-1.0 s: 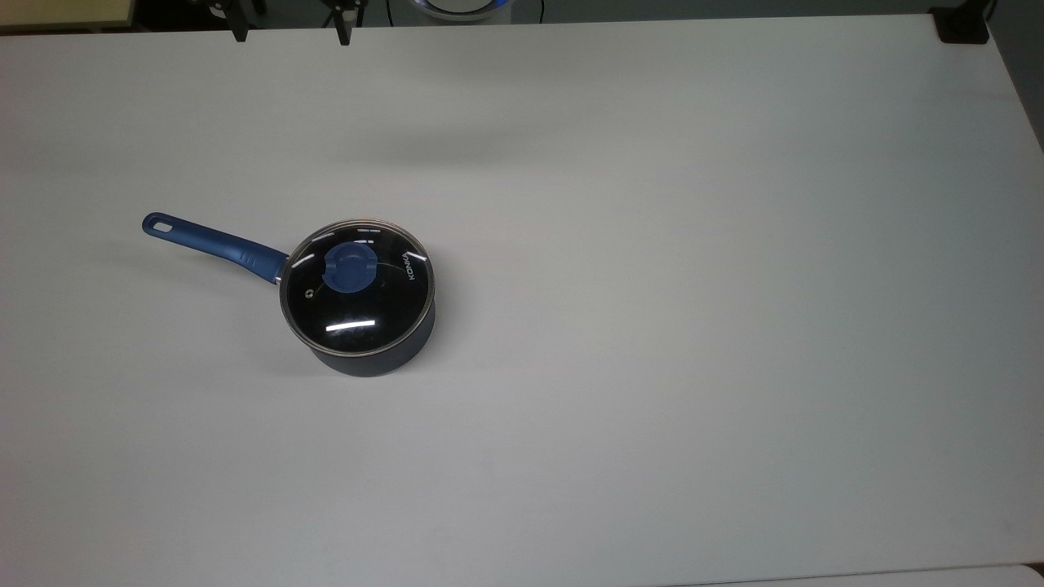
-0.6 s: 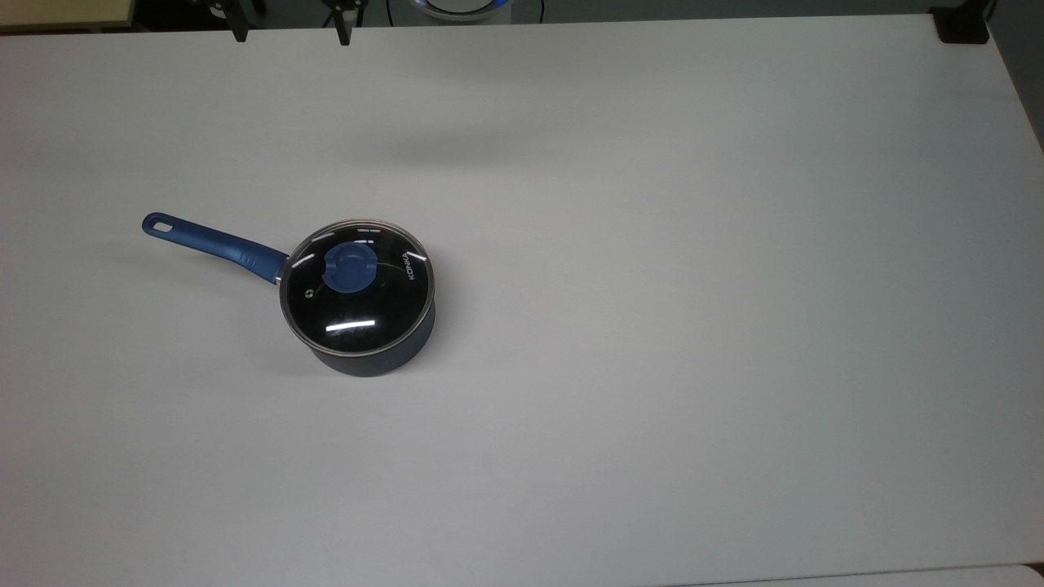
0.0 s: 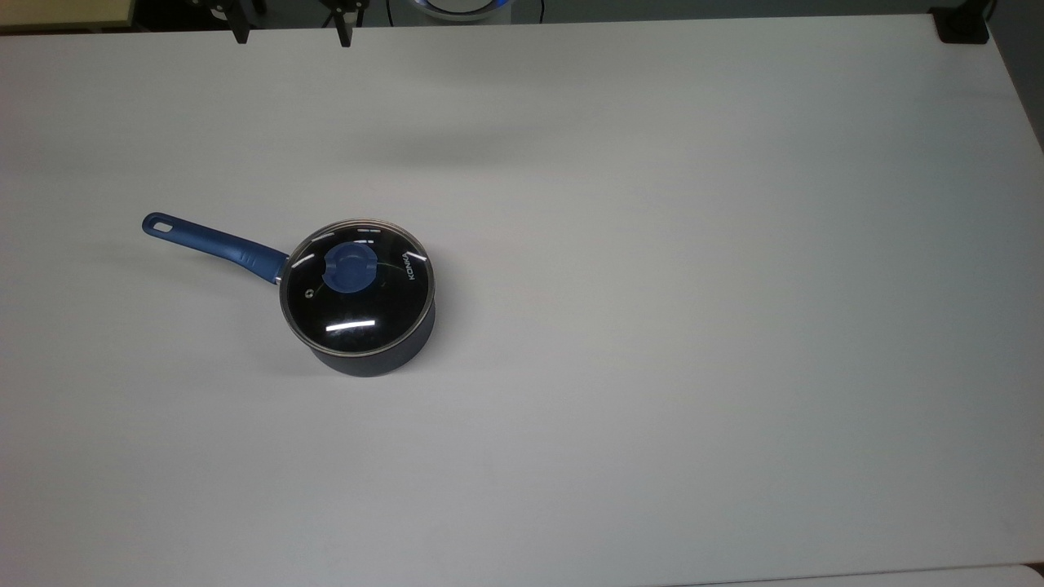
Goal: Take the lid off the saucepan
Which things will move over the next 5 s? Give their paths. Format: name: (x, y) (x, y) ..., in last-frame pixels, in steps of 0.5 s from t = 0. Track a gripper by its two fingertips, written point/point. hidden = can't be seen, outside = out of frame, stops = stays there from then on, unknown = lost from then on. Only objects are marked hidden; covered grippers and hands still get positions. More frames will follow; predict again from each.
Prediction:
glass lid with blue knob: (356, 287) (356, 287) (356, 287) (356, 287) (356, 287) (356, 287) (356, 287) (360, 288) (364, 292) (363, 290) (355, 262)
gripper: (250, 40)/(343, 43) (268, 51)/(360, 51) (278, 96)/(371, 95) (320, 171)/(407, 182) (328, 219)/(410, 237) (318, 233)/(396, 254) (315, 257)/(392, 276) (329, 270)/(398, 285) (337, 275)/(387, 285) (335, 275)/(386, 284) (324, 243)/(377, 252)

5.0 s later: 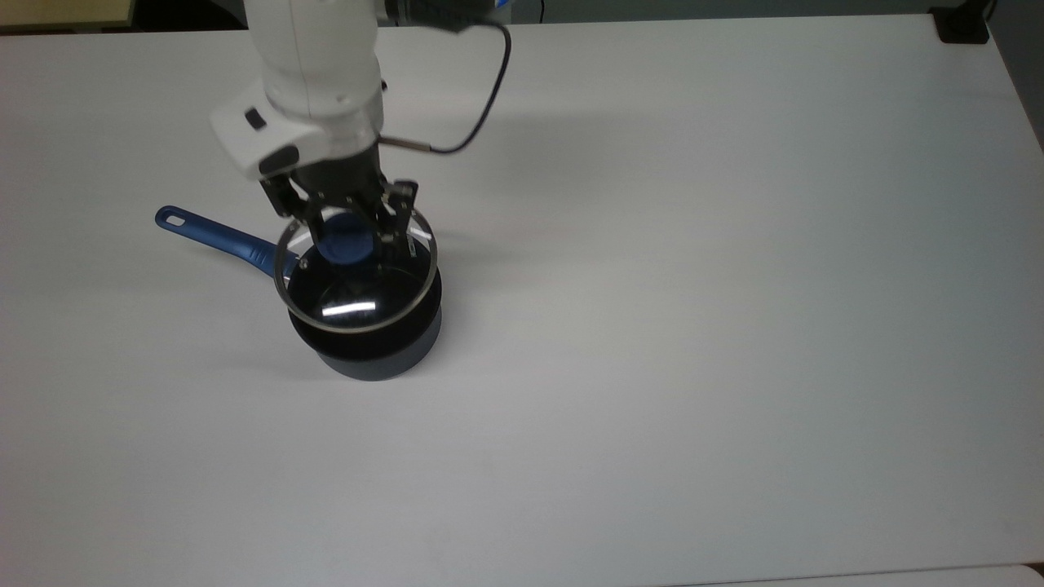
glass lid with blue knob: (356, 263) (332, 210) (340, 173) (397, 145) (441, 135) (471, 154) (493, 181) (508, 207) (521, 228) (528, 232) (528, 232)
gripper: (324, 243)/(377, 252) (283, 176)/(340, 185) (301, 158)/(358, 164) (361, 117)/(418, 118) (411, 113)/(466, 110) (438, 136)/(490, 130) (469, 170)/(517, 163) (486, 198)/(530, 190) (503, 224)/(545, 214) (508, 225)/(550, 216) (495, 217)/(561, 204)

